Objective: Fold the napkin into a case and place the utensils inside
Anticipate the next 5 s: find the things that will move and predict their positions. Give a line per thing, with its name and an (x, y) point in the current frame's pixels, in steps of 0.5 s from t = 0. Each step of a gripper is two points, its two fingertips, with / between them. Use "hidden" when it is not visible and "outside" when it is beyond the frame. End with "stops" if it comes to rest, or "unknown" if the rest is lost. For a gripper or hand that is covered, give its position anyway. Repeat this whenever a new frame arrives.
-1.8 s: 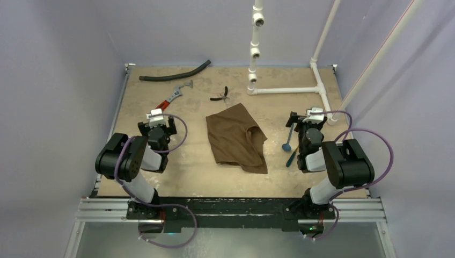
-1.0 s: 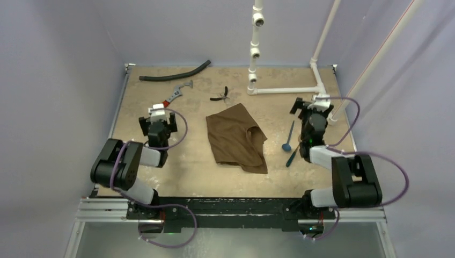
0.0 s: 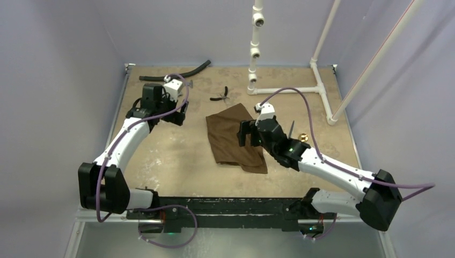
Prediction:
brown cloth napkin: (236, 138) (236, 138) (236, 138) (239, 135) (239, 132) (238, 127) (235, 128) (232, 133) (230, 135) (224, 135) (217, 135)
robot's left gripper: (165, 110)/(185, 117) (167, 113)/(185, 122) (168, 115)/(185, 126) (185, 119)/(199, 134) (191, 111)/(206, 127) (195, 101)/(212, 117) (202, 108)/(218, 119) (201, 107)/(210, 113) (204, 106)/(204, 106) (195, 108)/(195, 109) (182, 101)/(183, 102)
robot's right gripper: (239, 133)/(258, 130) (239, 149)/(253, 145) (245, 153)/(254, 151) (236, 124)/(236, 124) (222, 94)/(222, 94) (217, 90)/(217, 90) (204, 95)/(204, 95) (202, 97)/(202, 97) (202, 100)/(203, 100) (220, 129)/(238, 121) (226, 164)/(239, 150)

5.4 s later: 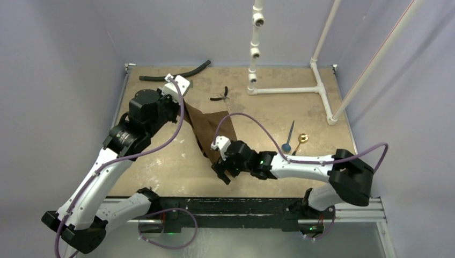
brown cloth napkin: (213, 135) (214, 123) (215, 108) (213, 100) (211, 127) (219, 146) (221, 148) (220, 147) stops
robot's left gripper: (179, 99)/(180, 100) (177, 100)/(178, 100) (163, 66)/(164, 67) (133, 48)/(135, 49) (130, 74)/(131, 75) (164, 104)/(164, 105) (175, 98)/(176, 98) (166, 82)/(181, 97) (171, 132)/(177, 152) (168, 157)/(168, 177) (173, 158)/(168, 176)
robot's right gripper: (218, 176)/(229, 160) (228, 164)/(228, 164) (242, 80)/(242, 80) (291, 64)/(291, 64) (286, 99)/(286, 99) (262, 101)/(262, 101) (255, 99)/(255, 99) (244, 92)/(263, 88) (233, 139)/(252, 133) (245, 170)/(264, 169) (248, 180)/(266, 180)

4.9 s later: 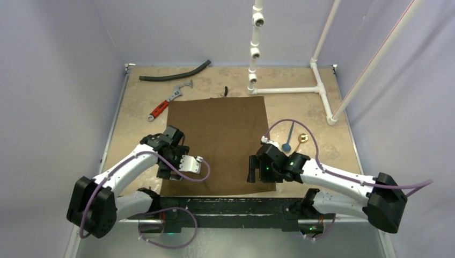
brown cloth napkin: (218, 146) (216, 144) (216, 140) (217, 140) (218, 139) (218, 139) (218, 139) (218, 137) stops
robot's left gripper: (173, 157)/(168, 176) (168, 160)/(167, 166) (169, 146)/(167, 157) (165, 161)/(160, 173) (161, 162)/(160, 164) (165, 163)/(165, 164) (164, 164)/(163, 168) (162, 163)/(162, 164) (167, 156)/(167, 157) (168, 163)/(162, 178) (165, 167)/(165, 168)
robot's right gripper: (248, 180)/(266, 180) (241, 178)/(259, 178) (237, 169)/(256, 169) (247, 175)/(265, 175) (244, 172)/(259, 173) (249, 183)/(266, 183) (254, 182)/(255, 182) (255, 179)/(256, 179) (251, 168)/(251, 168) (252, 166)/(252, 166) (252, 163)/(252, 163)

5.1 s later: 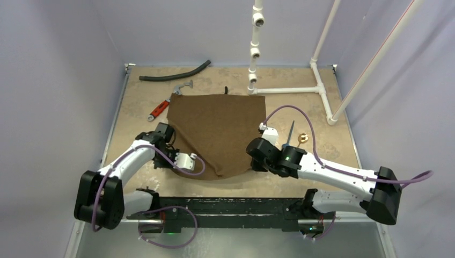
robot's left gripper: (166, 165)/(166, 166) (161, 164)/(160, 164) (155, 157)/(155, 158) (162, 132)/(162, 132) (169, 118)/(169, 119) (173, 111)/(174, 111) (166, 103)/(177, 117) (171, 118)/(178, 130) (168, 141)/(170, 147) (167, 146)/(167, 146) (164, 160)/(164, 168)
robot's right gripper: (253, 163)/(253, 163) (260, 168)/(260, 168) (262, 170)/(262, 170) (255, 134)/(255, 134) (255, 119)/(255, 119) (257, 118)/(257, 118) (247, 110)/(261, 110) (255, 110)/(270, 111) (258, 139)/(269, 140) (264, 149)/(265, 149) (257, 158)/(266, 158)

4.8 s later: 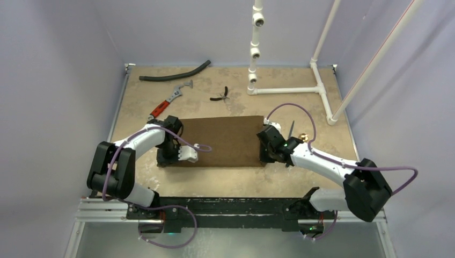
robot's left gripper: (165, 165)/(164, 167) (170, 121)/(175, 131) (159, 124)/(167, 131) (162, 128)/(163, 129) (162, 128)/(163, 129) (162, 128)/(165, 130) (163, 128)/(164, 130) (163, 129)/(164, 131) (160, 127)/(167, 133) (160, 125)/(167, 130) (162, 126)/(164, 128)
robot's right gripper: (260, 159)/(262, 159) (254, 129)/(266, 131) (254, 119)/(264, 120) (256, 118)/(265, 119) (257, 125)/(262, 125) (259, 126)/(261, 126) (260, 128)/(266, 129) (259, 130)/(260, 130) (261, 129)/(261, 129) (260, 117)/(260, 117) (261, 122)/(261, 122)

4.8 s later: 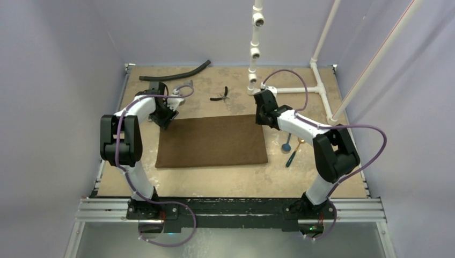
robot's left gripper: (160, 124)/(166, 129) (161, 125)/(166, 130) (162, 127)/(163, 128) (161, 127)/(162, 127) (159, 130)/(163, 132) (161, 132)/(164, 134) (164, 124)/(168, 127) (184, 125)/(189, 131) (179, 125)/(185, 131) (165, 122)/(171, 126) (166, 126)/(170, 128)
robot's right gripper: (261, 120)/(261, 120) (261, 122)/(261, 122) (262, 123)/(262, 123) (261, 121)/(261, 121) (262, 118)/(262, 118) (264, 121)/(264, 121) (265, 120)/(265, 120) (267, 123)/(267, 123) stops

